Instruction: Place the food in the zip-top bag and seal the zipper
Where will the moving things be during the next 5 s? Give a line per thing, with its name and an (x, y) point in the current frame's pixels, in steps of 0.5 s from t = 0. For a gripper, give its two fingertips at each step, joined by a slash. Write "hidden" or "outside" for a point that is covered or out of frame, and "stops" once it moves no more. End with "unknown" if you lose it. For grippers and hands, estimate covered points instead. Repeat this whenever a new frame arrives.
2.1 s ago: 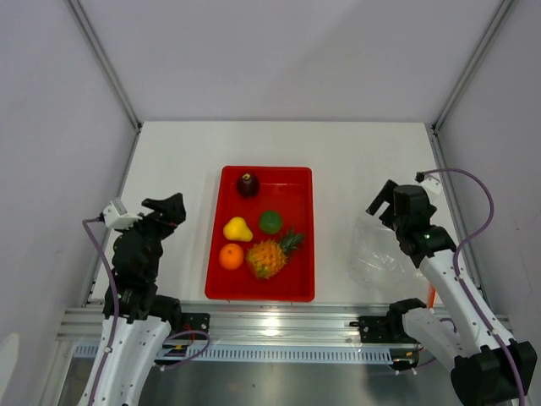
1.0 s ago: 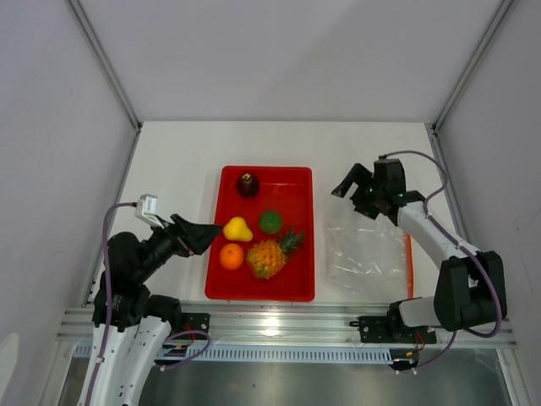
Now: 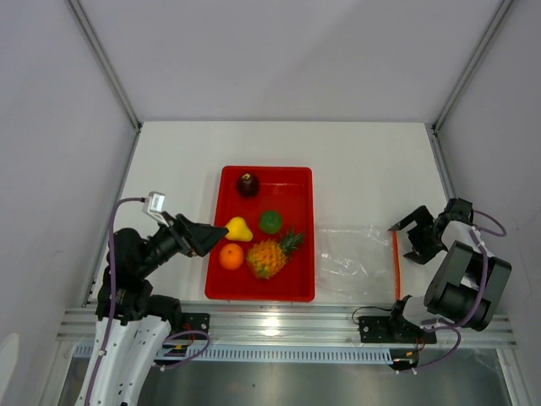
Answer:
clear zip-top bag with orange zipper: (358, 263) (355, 263) (351, 262) (357, 260) (364, 257) (367, 256) (369, 256) (353, 235) (324, 220) (301, 227) (296, 230)
robot's left gripper: (212, 225)/(227, 227) (214, 226)/(228, 229) (219, 227)/(230, 230) (246, 238)/(257, 245) (280, 233)/(298, 245) (273, 229)/(293, 239) (268, 229)/(287, 240) (263, 229)/(284, 239) (266, 230)/(287, 240) (273, 234)/(294, 240) (283, 235)/(284, 235)
robot's right gripper: (390, 231)/(404, 254) (372, 229)/(380, 240) (369, 240)/(369, 240) (361, 212)/(361, 212) (364, 211)/(377, 227) (342, 239)/(370, 247) (358, 244)/(358, 244) (354, 223)/(354, 223) (325, 211)/(325, 211) (300, 220)/(300, 220) (297, 221)/(306, 222)

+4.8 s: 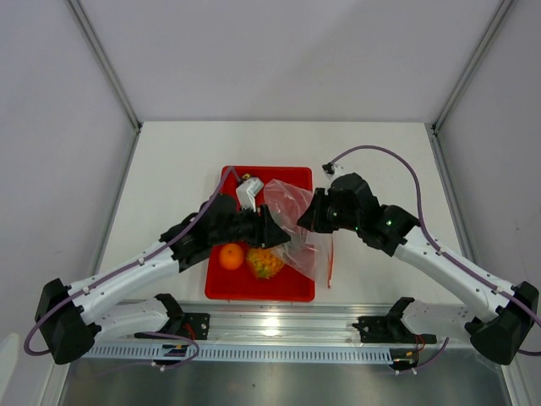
clear zip-top bag with orange zipper: (299, 229) (293, 230) (292, 238) (294, 239) (296, 238) (302, 235) (323, 235) (371, 235) (401, 234) (391, 241) (381, 242)
robot's left gripper: (281, 235)/(290, 237) (277, 231)/(277, 231) (273, 236)/(273, 236) (274, 236)/(274, 236) (276, 236)/(276, 236) (276, 236)/(276, 236) (271, 212)/(290, 224) (318, 217)/(341, 236) (360, 229)/(385, 248) (369, 239)/(396, 255) (364, 252)/(378, 259)
robot's right gripper: (298, 222)/(298, 222) (316, 209)/(342, 217) (336, 222)/(351, 234) (327, 226)/(332, 233) (327, 224)/(327, 229) (331, 218)/(331, 218) (365, 211)/(365, 211) (397, 203)/(397, 203) (411, 202)/(411, 202) (393, 211)/(393, 211) (388, 213)/(388, 213)

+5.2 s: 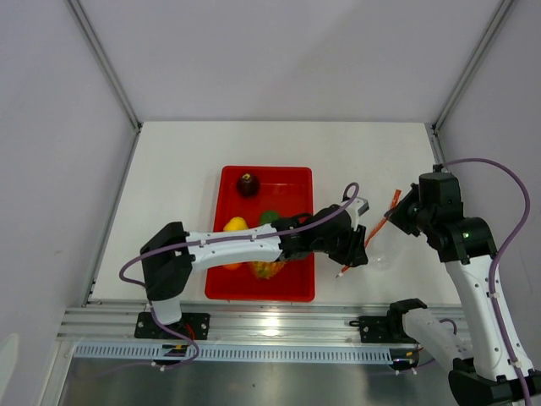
clear zip-top bag with orange zipper: (379, 241) (375, 248) (367, 242) (353, 237) (354, 242) (355, 251) (355, 260) (364, 257) (370, 257) (378, 261) (380, 261)
robot's left gripper: (358, 257)/(367, 261) (362, 261)/(362, 261) (356, 260)/(356, 260) (357, 260)/(357, 260) (359, 261)/(359, 261) (345, 254)/(358, 262) (343, 242)/(352, 246) (343, 240)/(343, 240) (343, 240)/(345, 241) (341, 236)/(349, 239) (311, 211)/(331, 224)
robot's right gripper: (388, 214)/(388, 214) (370, 211)/(390, 221) (362, 217)/(387, 224) (364, 220)/(376, 225) (359, 219)/(367, 222) (362, 224)/(362, 224) (357, 235)/(357, 235) (385, 230)/(385, 230) (393, 227)/(393, 227) (385, 236)/(385, 236) (382, 238)/(382, 238)

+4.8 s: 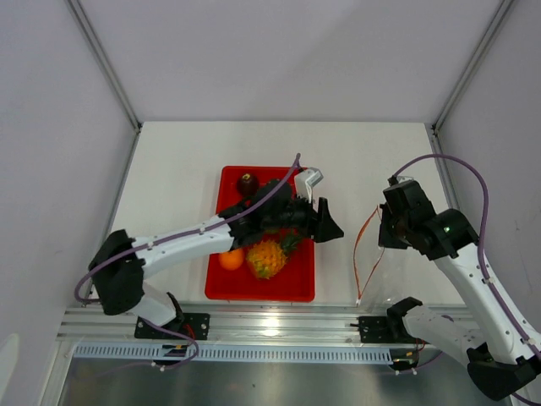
clear zip-top bag with orange zipper: (380, 261) (380, 261) (379, 263) (378, 264) (378, 264) (378, 264) (377, 264) (373, 265) (360, 270) stops
toy pineapple: (271, 255) (271, 255) (271, 255) (271, 255) (269, 258) (263, 255) (265, 247) (285, 252) (323, 258) (304, 255) (278, 250)
robot's left gripper: (328, 225)/(343, 233) (280, 223)/(302, 232) (271, 238)/(289, 246) (285, 232)/(304, 241) (281, 240)/(295, 247) (286, 243)/(286, 243) (285, 219)/(285, 219) (302, 235)/(302, 235) (340, 240)/(340, 240) (343, 240)/(343, 240) (283, 206)/(283, 206)
robot's right gripper: (383, 238)/(383, 238) (378, 237)/(378, 237) (374, 237)/(374, 237) (372, 240)/(372, 240) (371, 240)/(371, 240) (372, 240)/(372, 240) (371, 240)/(371, 240) (362, 241)/(362, 241) (343, 249)/(343, 249) (339, 250)/(339, 250) (348, 248)/(348, 248)

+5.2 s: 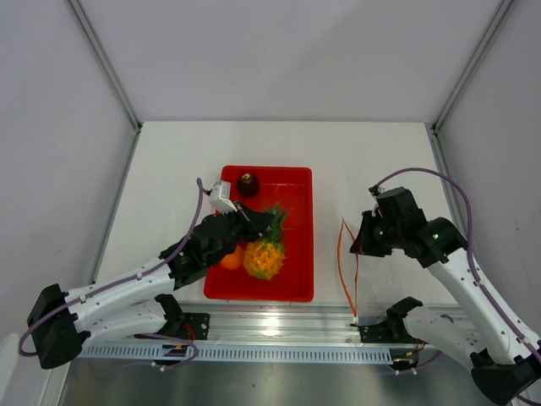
clear zip-top bag with orange zipper: (364, 271) (365, 271) (365, 271) (365, 271) (365, 271) (365, 271) (365, 271) (361, 269) (357, 268) (351, 266) (346, 265)
toy pineapple: (266, 248) (264, 253) (268, 253) (269, 253) (269, 253) (269, 254) (261, 255) (282, 251) (304, 246) (319, 251) (322, 255)
robot's left gripper: (271, 214)/(271, 214) (247, 227)/(260, 215) (241, 209)/(268, 202) (247, 226)/(275, 224) (251, 227)/(278, 226) (255, 228)/(278, 229) (263, 224)/(264, 224) (257, 206)/(257, 206) (296, 214)/(296, 214) (311, 224)/(311, 224) (309, 226)/(309, 226)
robot's right gripper: (351, 249)/(351, 249) (353, 250)/(353, 250) (352, 250)/(352, 250) (352, 251)/(352, 251) (352, 252)/(352, 252) (352, 251)/(352, 251) (352, 250)/(352, 250) (352, 246)/(352, 246) (343, 247)/(343, 247) (333, 248)/(333, 248) (332, 251)/(332, 251)

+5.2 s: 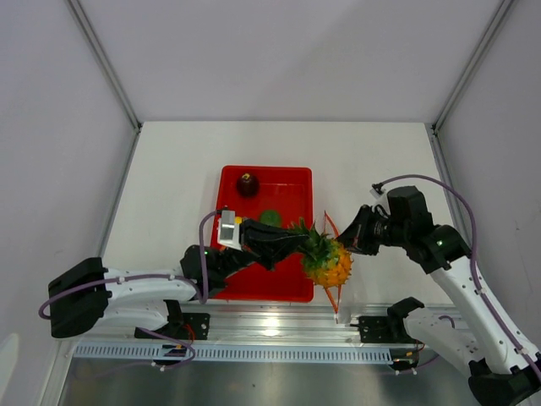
clear zip-top bag with orange zipper: (343, 264) (318, 214) (333, 209) (350, 207) (360, 246) (357, 250) (337, 252) (338, 257) (339, 263) (340, 268) (340, 272)
toy pineapple: (324, 256) (320, 252) (315, 242) (310, 233) (281, 238) (269, 243) (270, 253) (270, 258) (270, 262) stops
robot's left gripper: (308, 232)/(308, 232) (305, 228)/(305, 228) (288, 204)/(288, 204) (308, 212)/(308, 212) (272, 221)/(272, 221) (268, 227)/(270, 228) (265, 227)/(265, 227) (260, 237)/(271, 242) (252, 226)/(278, 241) (298, 237)/(321, 257) (311, 253)/(322, 260)
robot's right gripper: (331, 244)/(331, 244) (329, 230)/(329, 230) (330, 234)/(330, 234) (335, 236)/(335, 236) (352, 224)/(352, 224) (343, 229)/(343, 229) (339, 234)/(339, 234) (335, 237)/(335, 237) (333, 244)/(333, 244) (329, 246)/(329, 246) (327, 249)/(327, 249)

